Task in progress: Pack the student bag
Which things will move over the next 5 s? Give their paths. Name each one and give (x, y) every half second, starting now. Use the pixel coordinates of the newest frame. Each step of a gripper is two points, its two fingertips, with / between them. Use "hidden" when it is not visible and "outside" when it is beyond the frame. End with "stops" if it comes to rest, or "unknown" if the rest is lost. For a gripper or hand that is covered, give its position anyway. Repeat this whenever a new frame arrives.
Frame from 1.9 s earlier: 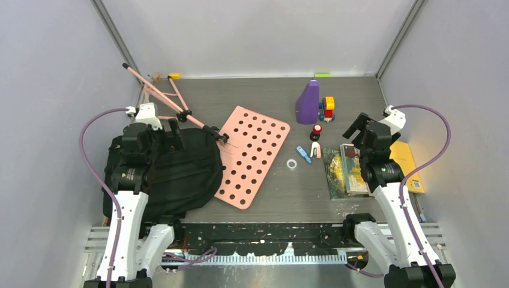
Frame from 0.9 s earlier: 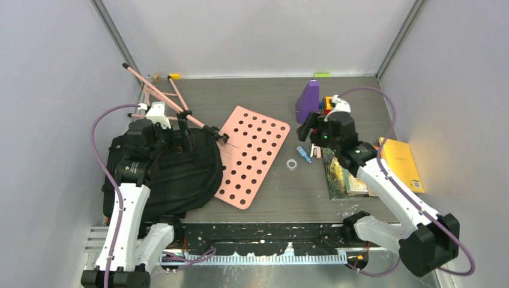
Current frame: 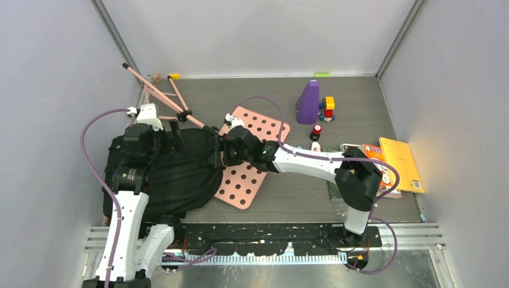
black backpack: (163, 173) (163, 172) (168, 147) (195, 117) (240, 90) (264, 78) (264, 80) (259, 88) (247, 108) (238, 122) (232, 130)
robot's left gripper: (155, 138)/(182, 135) (151, 139)/(178, 135) (132, 121)/(164, 117) (181, 105)/(204, 118) (195, 106)/(214, 125) (228, 90)/(247, 111) (221, 80)/(247, 98) (215, 76)/(241, 92) (229, 102)/(231, 103) (202, 108)/(203, 108) (194, 113)/(195, 113)
robot's right gripper: (209, 162)/(223, 160) (212, 160)/(212, 160) (188, 116)/(189, 116) (211, 72)/(211, 72) (236, 47)/(236, 47) (251, 39)/(251, 39) (251, 45)/(252, 45) (251, 49)/(252, 49) (250, 68)/(263, 65) (263, 81)/(295, 72) (286, 114)/(307, 109)

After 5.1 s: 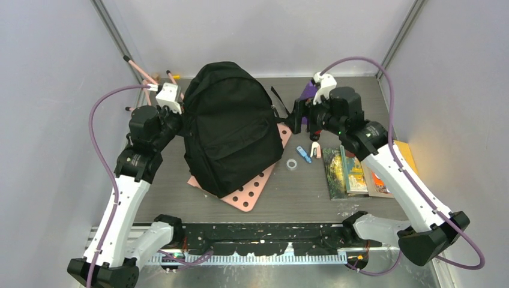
black backpack: (231, 130) (231, 130) (231, 130) (233, 132) (234, 131) (235, 129) (238, 129) (239, 128) (240, 126) (252, 125) (272, 129)
robot's left gripper: (194, 113)/(195, 114) (194, 114)/(195, 115) (195, 115)/(196, 115) (197, 116)/(199, 117) (198, 117)/(215, 127) (198, 115)/(214, 125) (197, 107)/(211, 115) (203, 104)/(210, 108) (207, 99)/(211, 101) (237, 98)/(239, 100) (255, 95)/(258, 97)
robot's right gripper: (285, 121)/(305, 115) (274, 125)/(286, 120) (276, 122)/(281, 120) (281, 116)/(281, 116) (282, 108)/(282, 108) (278, 96)/(278, 96) (274, 81)/(274, 81) (260, 81)/(260, 81) (250, 73)/(250, 73) (246, 79)/(246, 79) (266, 80)/(266, 80)

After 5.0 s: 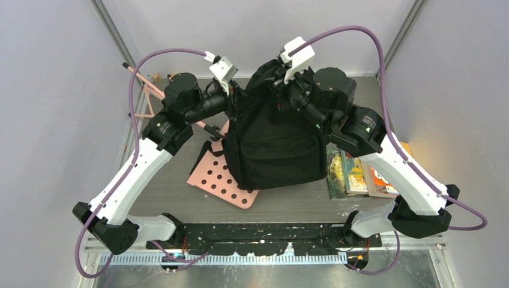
black backpack: (275, 129) (241, 133) (219, 136) stops
robot's left gripper: (257, 97)/(259, 99) (208, 94)/(211, 96) (181, 107)/(202, 116) (176, 82)/(196, 92) (215, 78)/(227, 86) (203, 78)/(218, 86) (198, 82)/(209, 86) (213, 87)/(213, 88) stops
robot's right gripper: (266, 80)/(266, 80) (232, 89)/(232, 89) (203, 102)/(203, 102) (219, 104)/(219, 104) (226, 103)/(226, 103) (227, 104)/(227, 104) (227, 104)/(227, 104) (213, 100)/(213, 100) (194, 110)/(194, 110) (215, 129)/(236, 106) (241, 117)/(264, 96)

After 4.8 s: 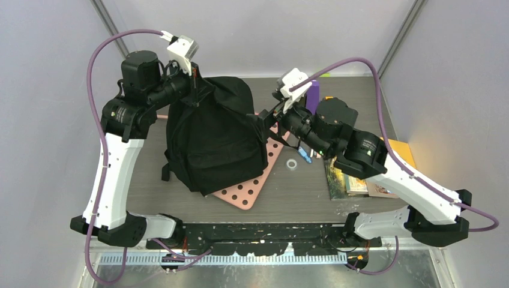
black backpack: (216, 137) (216, 137) (219, 133) (224, 131) (228, 129) (231, 128) (231, 128) (231, 127) (236, 124) stops
robot's left gripper: (214, 86)/(214, 86) (213, 86)/(213, 86) (211, 84)/(230, 95) (219, 97)/(235, 107) (229, 97)/(243, 107) (236, 104)/(249, 109) (230, 89)/(243, 92) (232, 84)/(233, 84) (217, 89)/(218, 89) (192, 103)/(193, 103) (201, 117)/(202, 117)
robot's right gripper: (247, 115)/(271, 94) (230, 120)/(246, 103) (245, 92)/(246, 92) (250, 90)/(251, 89) (255, 83)/(255, 83) (252, 85)/(253, 85) (250, 87)/(250, 86) (253, 86)/(254, 86) (264, 83)/(265, 83) (265, 83)/(266, 83) (252, 95)/(271, 86)

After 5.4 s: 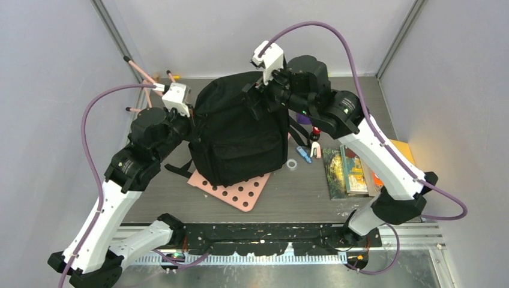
black backpack: (239, 130) (238, 131) (237, 129) (235, 128) (235, 126) (236, 123) (238, 120) (241, 119) (241, 119) (244, 119) (249, 121)
robot's left gripper: (205, 117)/(205, 117) (205, 117)/(205, 117) (204, 117)/(205, 117) (194, 126)/(194, 126) (191, 140)/(191, 140) (195, 155)/(196, 155) (196, 144)/(209, 149) (215, 125)/(231, 131) (219, 127)/(236, 132) (250, 137)/(260, 152) (264, 169)/(268, 186)
robot's right gripper: (243, 101)/(263, 80) (247, 92)/(251, 88) (248, 76)/(248, 76) (240, 73)/(240, 73) (245, 67)/(245, 67) (244, 63)/(244, 63) (250, 56)/(250, 56) stops

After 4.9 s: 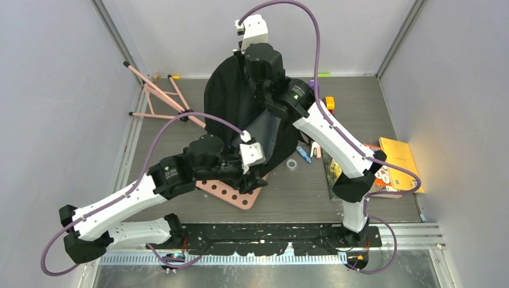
black backpack: (249, 121) (250, 121) (251, 123) (253, 123) (255, 123) (258, 126) (261, 130) (265, 134) stops
robot's left gripper: (264, 165)/(268, 183) (251, 148)/(260, 176) (230, 101)/(256, 122) (220, 94)/(248, 110) (209, 101)/(238, 113) (229, 100)/(235, 103) (233, 109)/(234, 110) (231, 112)/(232, 113) stops
robot's right gripper: (248, 54)/(248, 54) (247, 55)/(247, 55) (251, 60)/(251, 60) (255, 62)/(255, 62) (256, 61)/(256, 61) (266, 74)/(267, 74) (286, 113)/(293, 113) (292, 142)/(304, 141) (302, 141)/(328, 141) (357, 136)/(380, 149) (392, 153)/(400, 176)

